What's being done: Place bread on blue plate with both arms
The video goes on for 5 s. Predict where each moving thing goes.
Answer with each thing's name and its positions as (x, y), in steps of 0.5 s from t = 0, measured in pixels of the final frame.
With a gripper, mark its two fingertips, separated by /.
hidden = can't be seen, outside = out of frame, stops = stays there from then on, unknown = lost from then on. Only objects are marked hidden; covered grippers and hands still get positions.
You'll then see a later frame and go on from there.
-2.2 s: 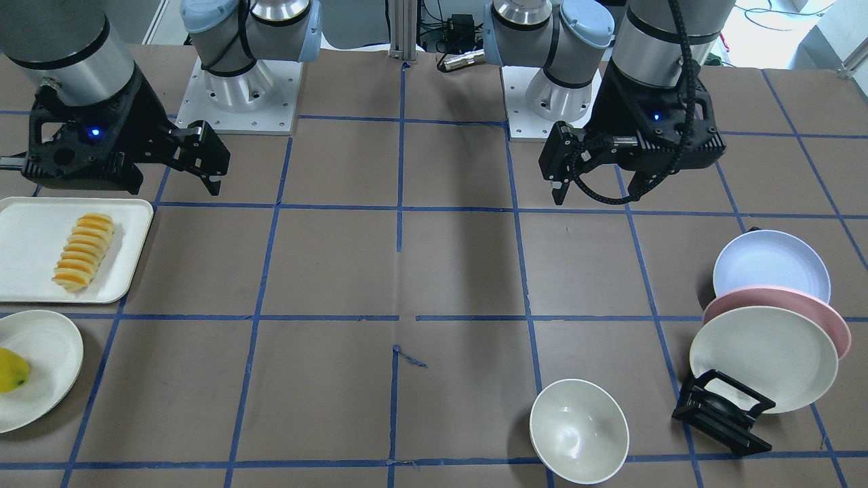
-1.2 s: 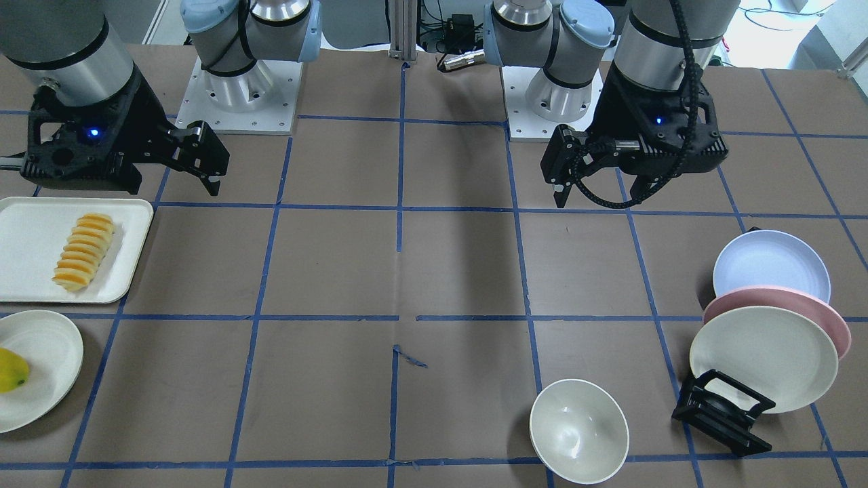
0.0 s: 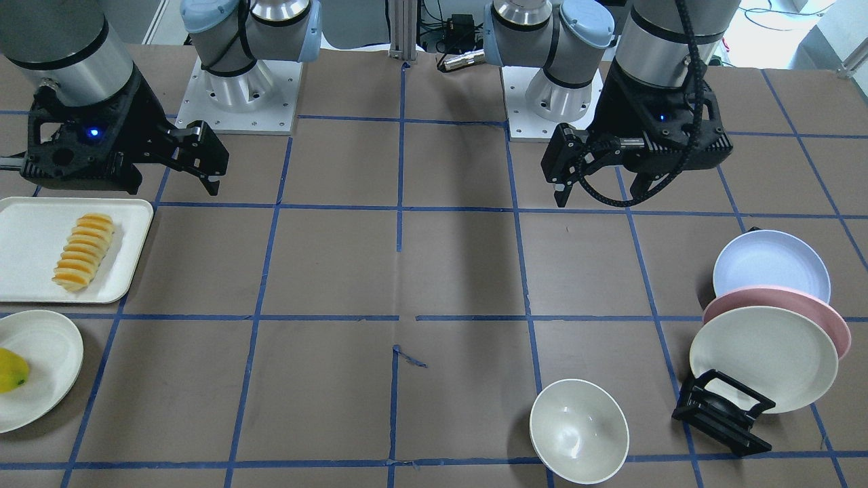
robot's left gripper: (631, 198)/(561, 203) (628, 196)/(559, 201) (629, 195)/(560, 200) (641, 193)/(572, 200) (778, 166)/(720, 188) outside/(847, 174) (847, 196)/(823, 231) (819, 213)/(799, 247) (810, 225)/(794, 252) (802, 237)/(794, 250) (802, 240)/(802, 240)

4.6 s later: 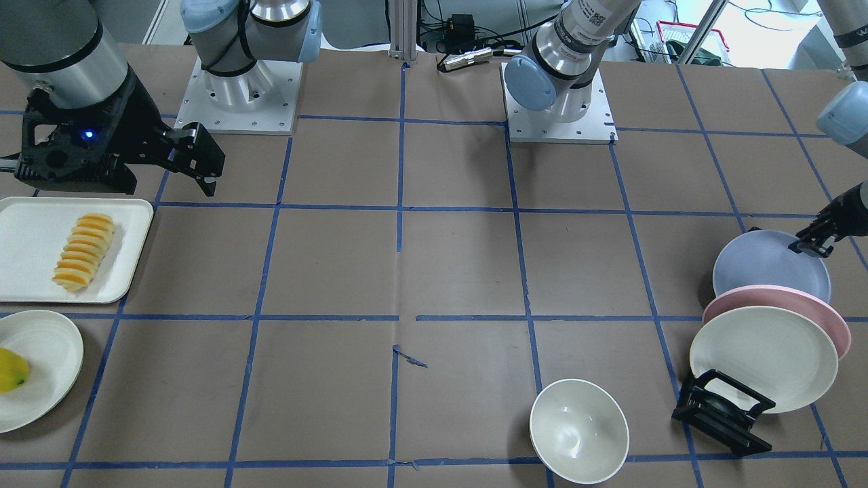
ridged yellow bread loaf: (83, 252) (83, 252) (83, 252) (83, 252) (83, 252) (83, 252) (83, 252) (83, 252) (74, 250) (58, 246) (74, 248)
light blue plate: (772, 274) (772, 271) (780, 246) (790, 218) (800, 190) (682, 208) (567, 245) (482, 293) (432, 317) (412, 320) (399, 321)
robot's left gripper: (801, 238)/(795, 249) (802, 239)/(802, 239) (818, 226)/(818, 226) (851, 182)/(851, 182) (866, 142)/(866, 142) (779, 162)/(779, 162) (611, 232)/(611, 232) (520, 282)/(520, 282) (478, 312)/(478, 312) (454, 316)/(454, 316) (462, 317)/(455, 316)
robot's right gripper: (209, 189)/(136, 188) (206, 190)/(133, 188) (176, 192)/(103, 190) (157, 199)/(88, 199) (118, 218)/(56, 219) (108, 227)/(56, 228) (109, 233)/(60, 234) (108, 252)/(59, 253) (91, 260)/(68, 261) (51, 252)/(43, 253) (65, 253)/(57, 254)

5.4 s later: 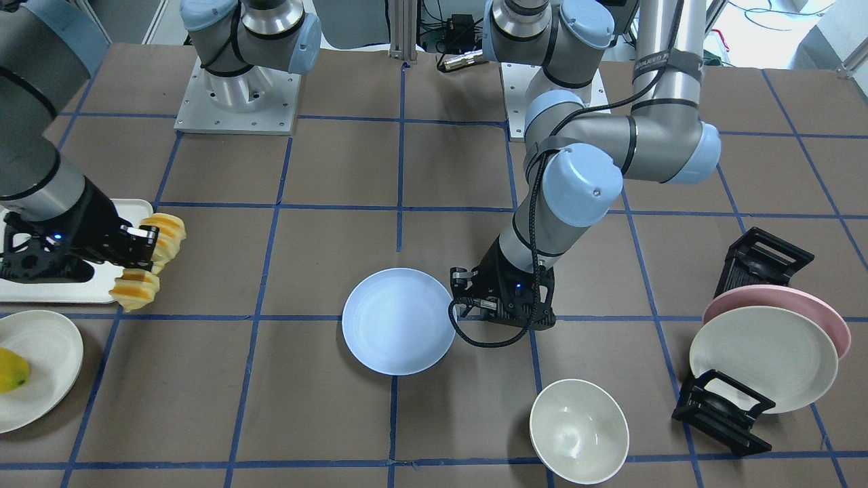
ridged yellow bread loaf: (148, 262) (286, 283) (365, 301) (385, 310) stops
robot's left gripper: (478, 315)/(464, 312) (528, 258)/(493, 255) (583, 213)/(521, 211) (579, 205)/(516, 197) (580, 205)/(517, 198) (594, 205)/(529, 199) (613, 200)/(546, 198) stops
robot's right gripper: (151, 268)/(145, 268) (295, 287)/(289, 287) (374, 303)/(368, 303) (392, 319)/(386, 318) (406, 318)/(371, 315) (375, 308)/(320, 305) (258, 240)/(190, 240) (229, 196)/(157, 199) (218, 196)/(144, 197) stops

